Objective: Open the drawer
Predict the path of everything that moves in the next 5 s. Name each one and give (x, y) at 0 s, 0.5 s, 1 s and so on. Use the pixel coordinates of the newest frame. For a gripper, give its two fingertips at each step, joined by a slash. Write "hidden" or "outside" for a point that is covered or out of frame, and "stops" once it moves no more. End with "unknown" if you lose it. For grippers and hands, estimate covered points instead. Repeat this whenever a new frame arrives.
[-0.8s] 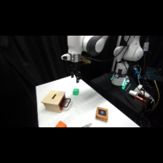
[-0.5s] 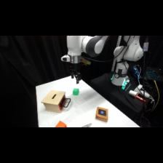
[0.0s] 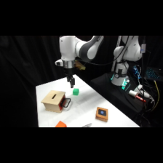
wooden drawer with red front and black handle: (56, 102) (56, 102) (56, 102) (56, 102) (56, 102) (56, 102) (56, 102) (58, 102) (61, 102) (64, 102) (65, 102)
gripper: (69, 81)/(72, 87) (66, 83)/(66, 90) (67, 86)/(65, 94) (68, 90)/(66, 97) (70, 94)/(67, 101) (69, 97)/(66, 104) (70, 98)/(67, 106) (72, 98)/(70, 106) (74, 97)/(73, 105) (77, 97)/(76, 105) (77, 96)/(77, 104)

